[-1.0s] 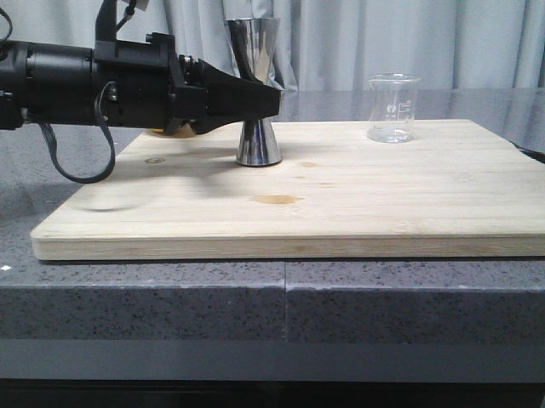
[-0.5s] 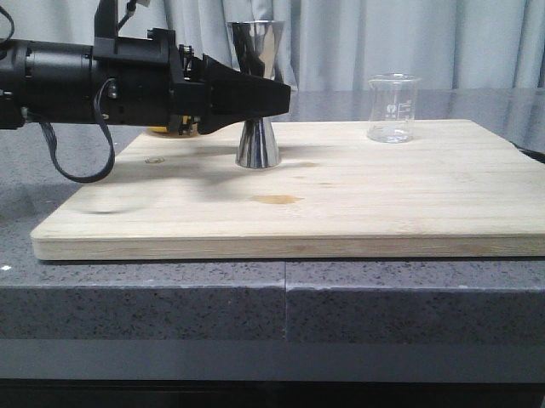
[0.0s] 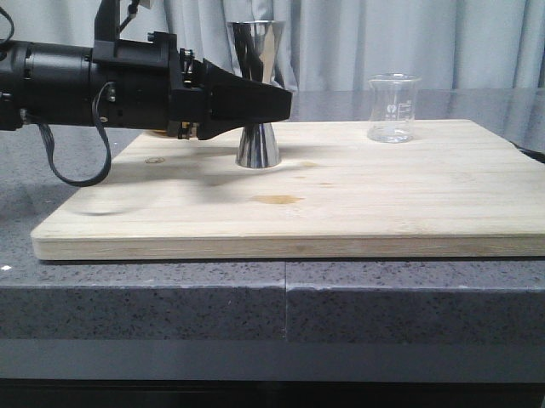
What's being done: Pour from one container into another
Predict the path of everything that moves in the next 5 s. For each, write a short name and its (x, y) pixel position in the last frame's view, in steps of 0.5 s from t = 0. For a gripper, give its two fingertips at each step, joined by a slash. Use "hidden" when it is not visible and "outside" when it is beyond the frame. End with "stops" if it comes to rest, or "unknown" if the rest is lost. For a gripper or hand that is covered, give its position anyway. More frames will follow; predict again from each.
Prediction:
robot's left gripper: (276, 103)/(288, 106) (244, 95)/(253, 97) (210, 99)/(217, 97) outside outside stops

